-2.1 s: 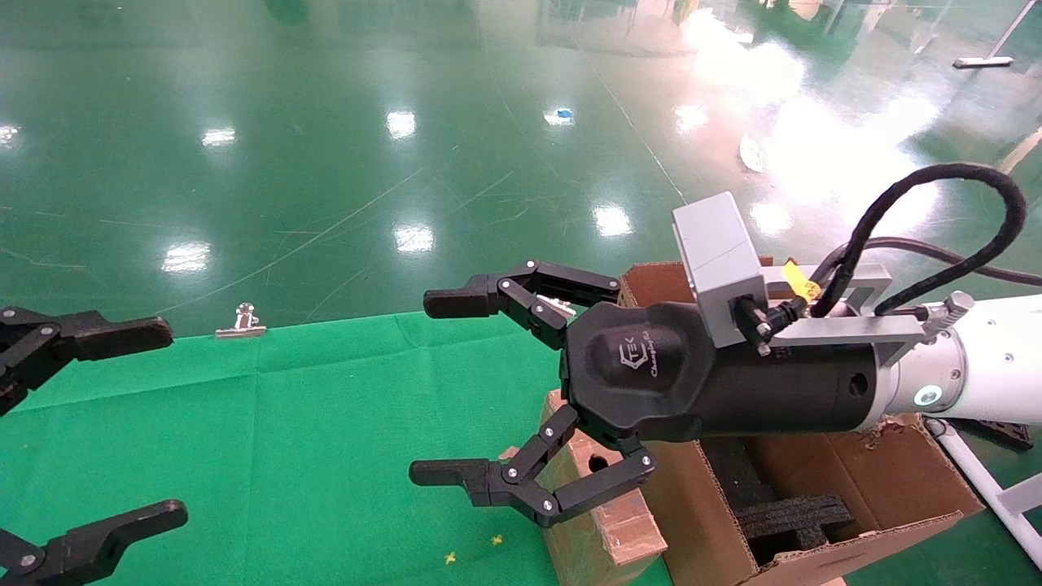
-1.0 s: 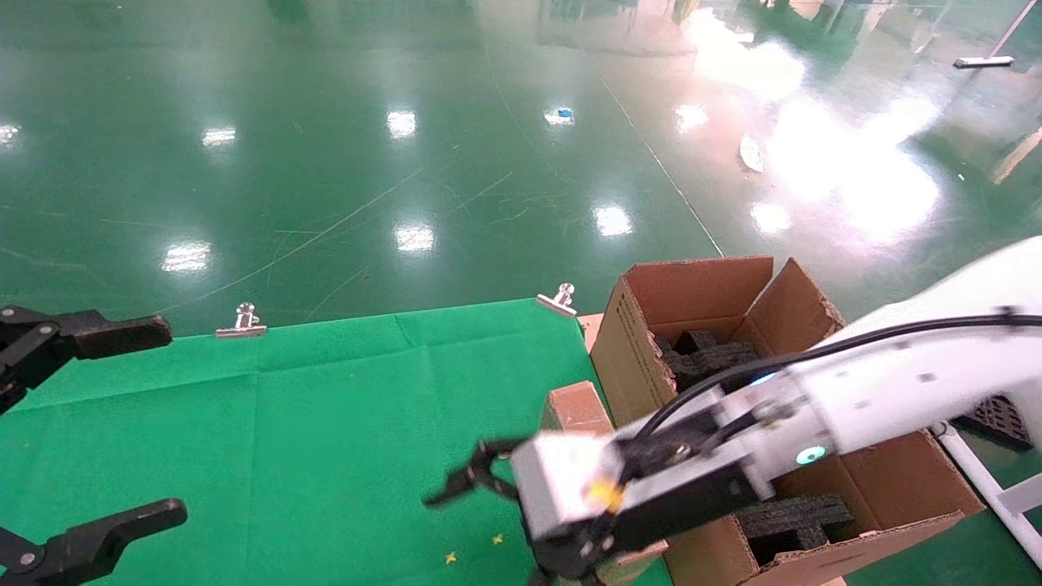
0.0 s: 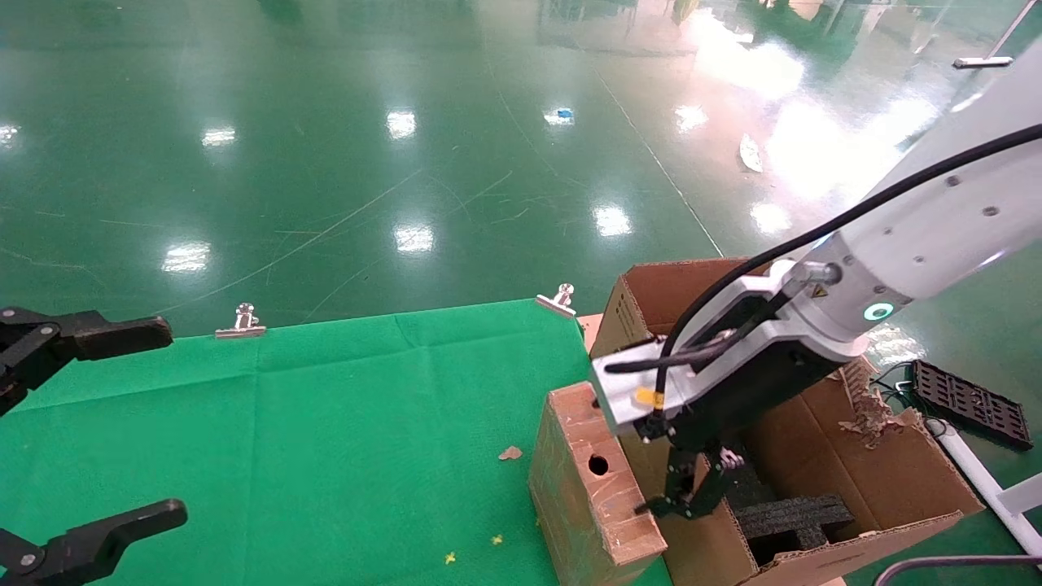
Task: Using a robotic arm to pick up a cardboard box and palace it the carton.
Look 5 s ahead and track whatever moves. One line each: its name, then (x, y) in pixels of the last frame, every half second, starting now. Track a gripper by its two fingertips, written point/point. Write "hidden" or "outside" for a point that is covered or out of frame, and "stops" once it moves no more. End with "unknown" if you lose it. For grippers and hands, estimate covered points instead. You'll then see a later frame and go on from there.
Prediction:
small brown cardboard box: (593, 492) (593, 492) (593, 492) (593, 492) (594, 492) (601, 453) (602, 246) (769, 229) (841, 343) (832, 397) (809, 417)
robot's left gripper: (91, 498)/(88, 337) (91, 498)/(88, 337) (91, 498)/(88, 337) (91, 498)/(88, 337) (94, 495)/(90, 339) (112, 470)/(107, 352) (129, 432)/(126, 378) (132, 410)/(131, 397) (132, 412)/(131, 395) (127, 439)/(123, 372) (107, 477)/(103, 348)
robot's right gripper: (645, 492)/(609, 410) (656, 487)/(634, 405) (605, 478)/(638, 416) (591, 501)/(629, 444) (598, 509)/(631, 454) (606, 492)/(628, 456) (616, 266)/(628, 253) (817, 208)/(829, 203) (858, 332)/(870, 330) (853, 379)/(865, 377) (814, 407)/(824, 405)

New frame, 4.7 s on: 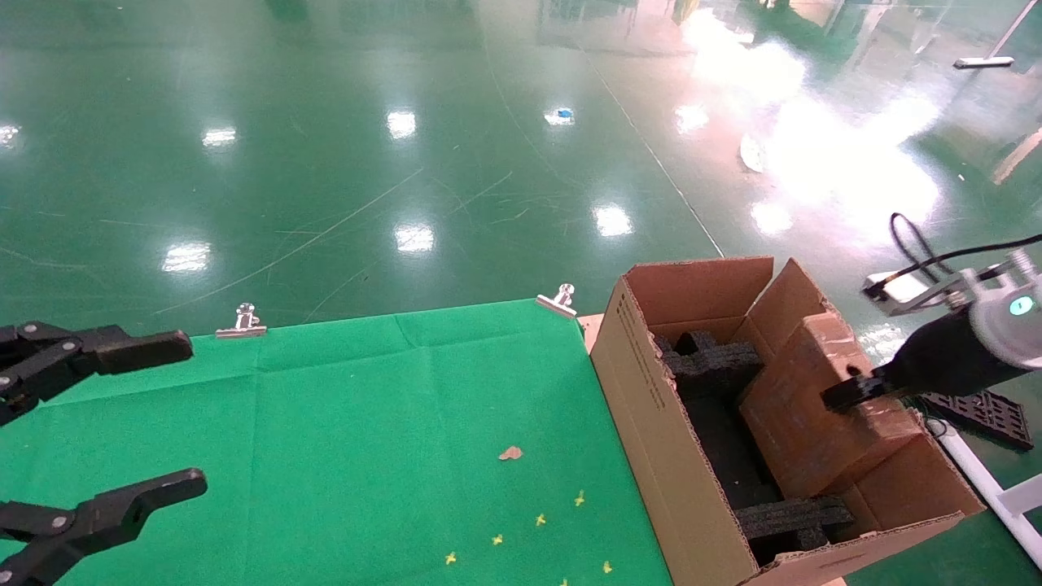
small brown cardboard box: (827, 407) (798, 423) (786, 436) (789, 435) (784, 437) (757, 446) stops
robot's left gripper: (120, 455)/(115, 361) (99, 488)/(95, 342) (92, 498)/(88, 337) stops
robot's right gripper: (840, 391)/(851, 389) (796, 420)/(806, 418) (785, 434)/(792, 432) (792, 420)/(807, 416) (781, 330)/(815, 321) (787, 196)/(836, 175) (687, 208)/(728, 179) (569, 252)/(600, 210) (482, 309)/(505, 241) (432, 402)/(444, 287) (423, 467)/(429, 319)

